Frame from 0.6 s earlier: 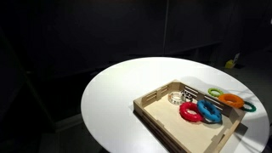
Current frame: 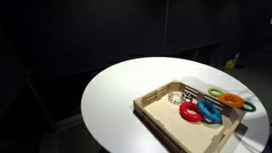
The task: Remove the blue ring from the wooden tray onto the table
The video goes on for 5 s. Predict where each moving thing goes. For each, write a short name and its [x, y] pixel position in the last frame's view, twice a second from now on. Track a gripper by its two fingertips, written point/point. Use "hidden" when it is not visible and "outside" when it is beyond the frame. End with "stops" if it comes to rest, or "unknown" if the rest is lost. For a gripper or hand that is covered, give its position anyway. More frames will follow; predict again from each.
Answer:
blue ring: [209, 111] [209, 111] [209, 111] [209, 111] [209, 111] [209, 111] [209, 111] [209, 111] [209, 111] [207, 107] [207, 93]
gripper: outside outside [254, 73]/[251, 79] [226, 81]/[221, 89] [225, 83]/[220, 91] [219, 89]/[213, 98] [216, 98]/[209, 108] [214, 106]/[206, 116] [210, 115]/[205, 121] [205, 111]/[202, 115] [204, 97]/[200, 100]

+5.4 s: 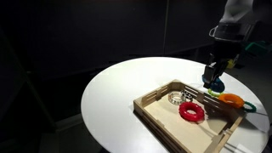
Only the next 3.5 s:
blue ring: [213, 83] [223, 83] [228, 91] [228, 93] [228, 96] stops
gripper: [210, 86]/[206, 88] [220, 85]/[216, 86] [225, 94]/[221, 96] [229, 98]/[224, 100] [233, 94]/[222, 100] [234, 85]/[224, 90] [239, 68]/[230, 73] [250, 52]/[240, 57]

